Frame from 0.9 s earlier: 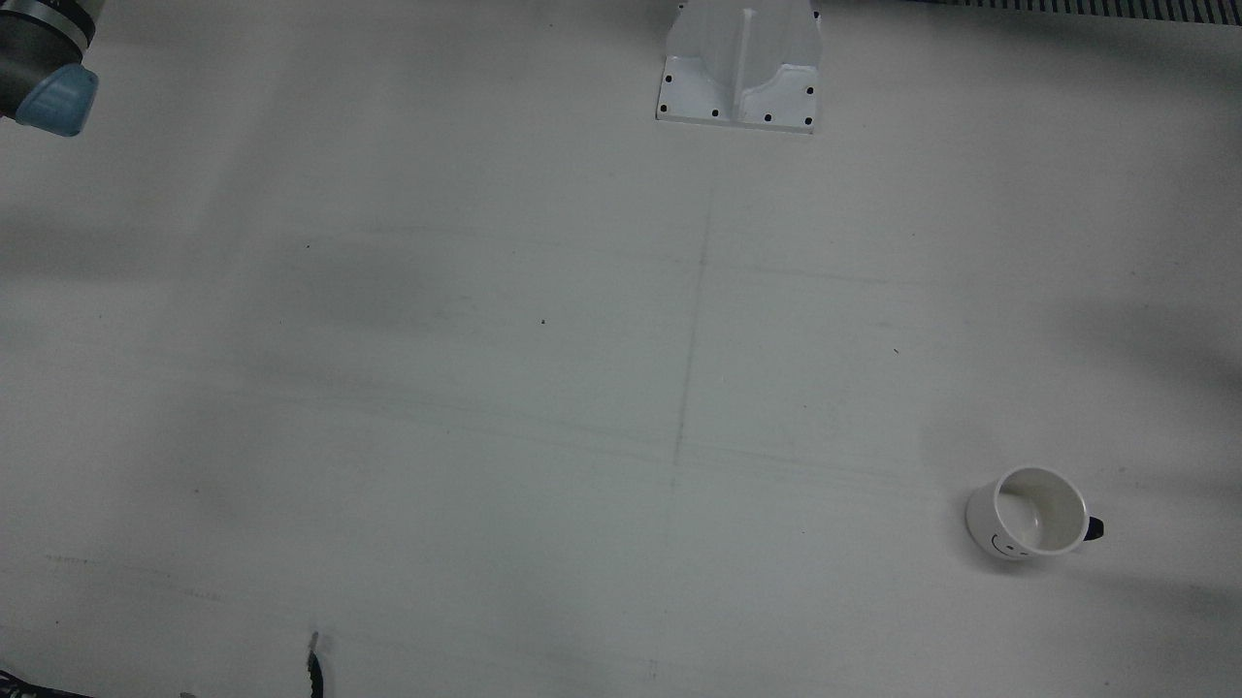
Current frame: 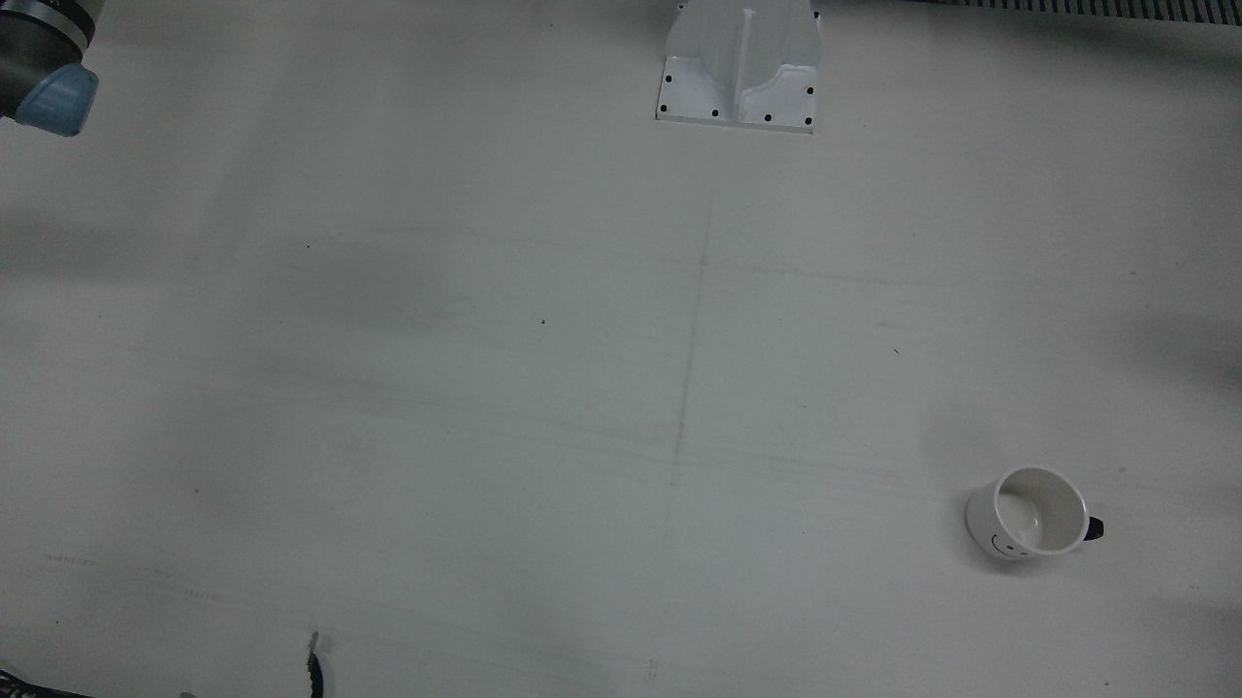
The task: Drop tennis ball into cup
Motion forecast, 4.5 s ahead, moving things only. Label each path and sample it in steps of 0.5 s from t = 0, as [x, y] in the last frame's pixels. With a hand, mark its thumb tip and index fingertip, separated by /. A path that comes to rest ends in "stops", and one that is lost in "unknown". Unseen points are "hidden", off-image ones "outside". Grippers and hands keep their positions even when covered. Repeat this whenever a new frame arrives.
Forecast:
yellow tennis ball: hidden hidden hidden [1170, 515] [1127, 514] [1089, 508] [1060, 490] [1032, 473] [1012, 461] [1007, 460]
white mug with black handle: [1029, 516] [1029, 516] [1029, 516] [1029, 516] [1029, 516] [1027, 509] [1024, 491] [1021, 472] [1017, 460] [1013, 461]
right robot hand: outside outside outside [1090, 426]/[1074, 583] [1057, 430]/[1039, 576] [1042, 432]/[1022, 576] [1058, 432]/[1037, 588] [1074, 432]/[1052, 599] [1085, 432]/[1062, 607] outside

